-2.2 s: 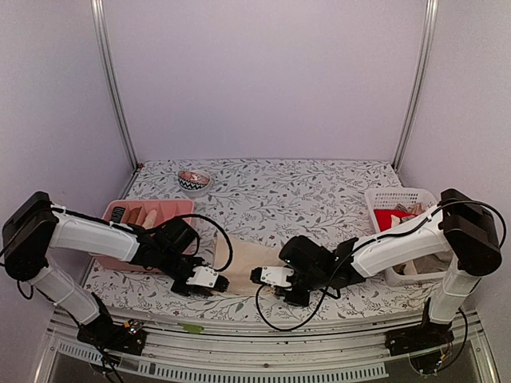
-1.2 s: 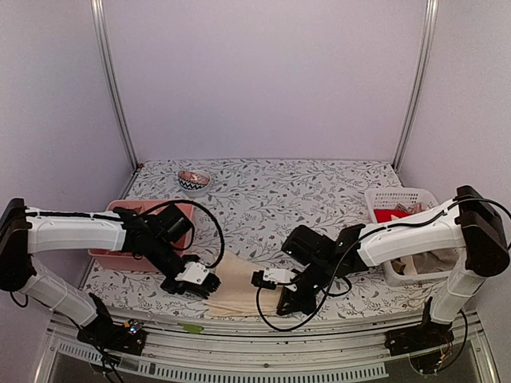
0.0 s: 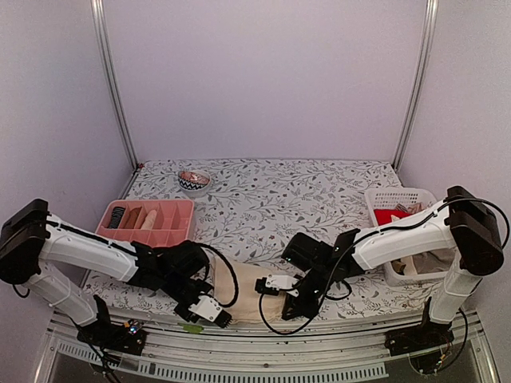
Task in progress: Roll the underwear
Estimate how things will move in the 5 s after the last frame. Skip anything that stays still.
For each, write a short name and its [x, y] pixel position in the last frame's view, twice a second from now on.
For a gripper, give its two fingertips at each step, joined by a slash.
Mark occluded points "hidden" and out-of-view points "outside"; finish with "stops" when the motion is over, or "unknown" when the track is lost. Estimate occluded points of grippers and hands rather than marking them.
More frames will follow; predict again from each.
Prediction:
beige underwear: [248, 293] [248, 294] [251, 288] [251, 284] [249, 281] [250, 279] [252, 274] [253, 273] [263, 260] [260, 263] [258, 266]
robot's left gripper: [218, 317]/[218, 319] [211, 311]/[211, 311] [212, 283]/[212, 283] [220, 263]/[220, 263] [219, 263]/[219, 263] [229, 239]/[227, 248] [214, 245]/[212, 255] [214, 284]/[212, 292] [234, 234]/[235, 242] [228, 241]/[227, 250] [233, 272]/[232, 279]
robot's right gripper: [284, 317]/[284, 316] [284, 319]/[285, 318] [280, 290]/[280, 289] [284, 284]/[284, 283] [283, 283]/[283, 282] [281, 282]/[284, 281] [284, 255]/[295, 253] [301, 257]/[311, 256] [303, 263]/[311, 262] [285, 271]/[288, 271] [269, 288]/[271, 289]

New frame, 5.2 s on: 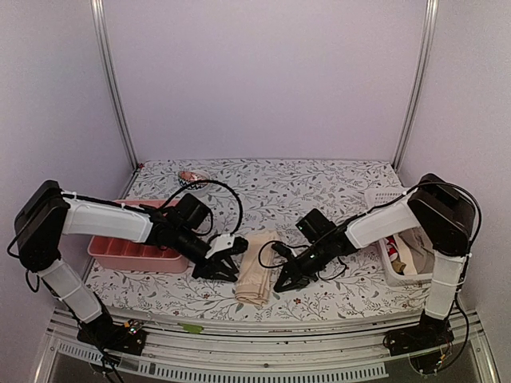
robot's left gripper: [237, 274]/[236, 280] [250, 290]/[249, 295] [250, 272]/[247, 288] [214, 197]/[221, 228] [204, 192]/[215, 215] [209, 199]/[216, 223] [219, 228]/[220, 254] [237, 267]/[232, 296] [247, 284]/[240, 308] [255, 285]/[253, 292] [249, 291]/[249, 292]
robot's right gripper: [275, 290]/[277, 290] [269, 292]/[269, 292] [279, 284]/[286, 286] [240, 245]/[246, 249] [248, 279]/[256, 286] [244, 235]/[251, 244] [242, 234]/[249, 241] [254, 255]/[257, 258] [257, 280]/[258, 281] [258, 281]/[258, 281] [275, 260]/[284, 260]

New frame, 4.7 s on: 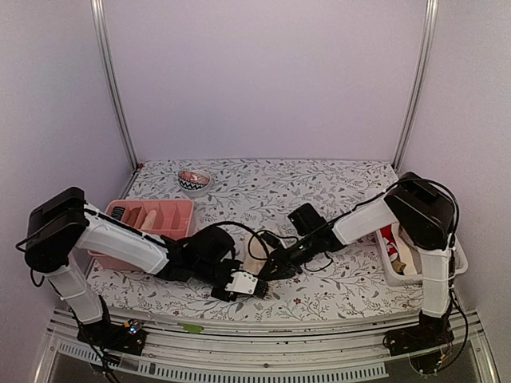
robot's left gripper: [254, 290]/[253, 291] [249, 291]/[248, 291] [245, 294]/[244, 295] [244, 295]/[243, 296] [240, 270]/[236, 276] [210, 231]/[210, 247] [234, 286]/[227, 304] [244, 281]/[240, 295] [241, 287]/[240, 289] [245, 283]/[244, 285] [246, 286]/[245, 287]
robot's right gripper: [260, 276]/[264, 278] [282, 281]/[292, 275] [248, 305]/[258, 280] [247, 309]/[250, 293] [248, 304]/[249, 302] [249, 294]/[249, 293] [249, 290]/[250, 291] [248, 290]/[249, 291] [261, 266]/[267, 270] [287, 269]/[297, 259] [247, 292]/[254, 272]

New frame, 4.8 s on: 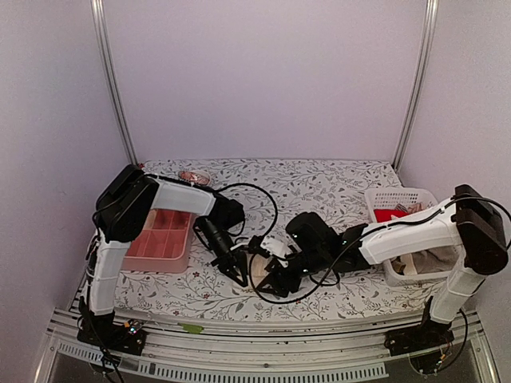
robot's left gripper: [246, 285]/[245, 286] [246, 287]/[245, 287] [244, 283]/[241, 288] [217, 234]/[215, 251] [236, 266]/[231, 287] [244, 267]/[240, 285] [244, 276]/[243, 279] [244, 279]/[242, 281] [242, 283]/[241, 284] [241, 283]/[240, 284] [229, 212]/[223, 234]
robot's right gripper: [258, 289]/[267, 271] [247, 290]/[249, 279] [248, 287]/[249, 284] [253, 277]/[254, 276] [254, 272]/[255, 272] [254, 271]/[255, 271] [255, 259]/[262, 260] [275, 265]/[284, 253] [256, 285]/[264, 264] [253, 293]/[255, 282] [253, 288]/[254, 286]

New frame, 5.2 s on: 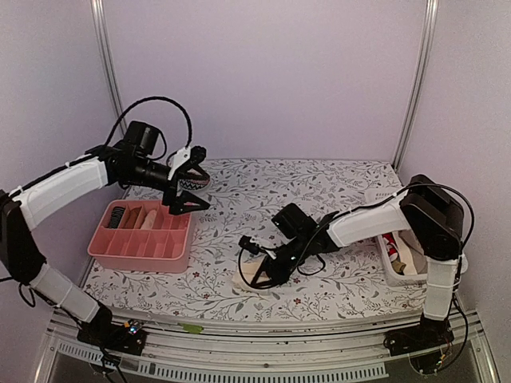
robot's left gripper: [210, 180]/[209, 208] [212, 237]/[211, 270] [247, 269]/[243, 289] [249, 274]/[247, 279] [247, 272]/[246, 275] [248, 274]/[247, 276] [244, 280]/[244, 280] [240, 270]/[237, 273] [206, 212]/[207, 231] [237, 271]/[231, 295] [253, 271]/[246, 292]
robot's right gripper: [254, 284]/[255, 282] [255, 279]/[256, 279] [256, 277]/[257, 278] [257, 274]/[259, 274] [290, 240]/[296, 235] [263, 281]/[269, 264] [252, 293]/[254, 275] [250, 289]/[250, 285] [253, 286]/[254, 285] stops

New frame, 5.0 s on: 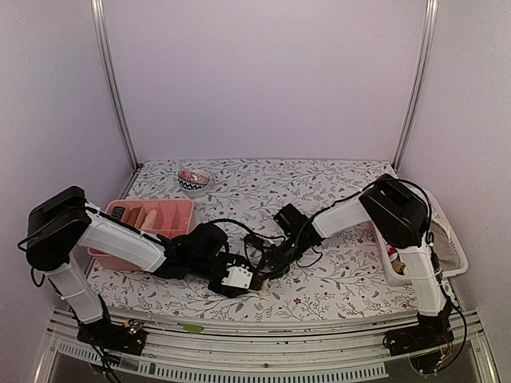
beige underwear: [250, 284] [252, 286] [233, 256] [198, 205] [170, 187] [151, 195] [162, 207] [165, 214] [165, 213] [162, 207] [161, 195]
robot's left gripper: [253, 270]/[247, 292] [251, 277]/[249, 282] [244, 280]/[242, 286] [216, 210]/[216, 216] [137, 186]/[141, 189] [141, 198]/[146, 201] [157, 212]/[162, 215] [162, 219]/[167, 220] [164, 220]/[169, 220] [163, 215]/[168, 216] [146, 192]/[152, 193]
robot's right gripper: [254, 283]/[254, 284] [256, 283]/[256, 284] [278, 263]/[280, 266] [287, 229]/[294, 233] [287, 221]/[299, 225] [288, 216]/[303, 220] [289, 216]/[305, 220] [291, 222]/[307, 226] stops

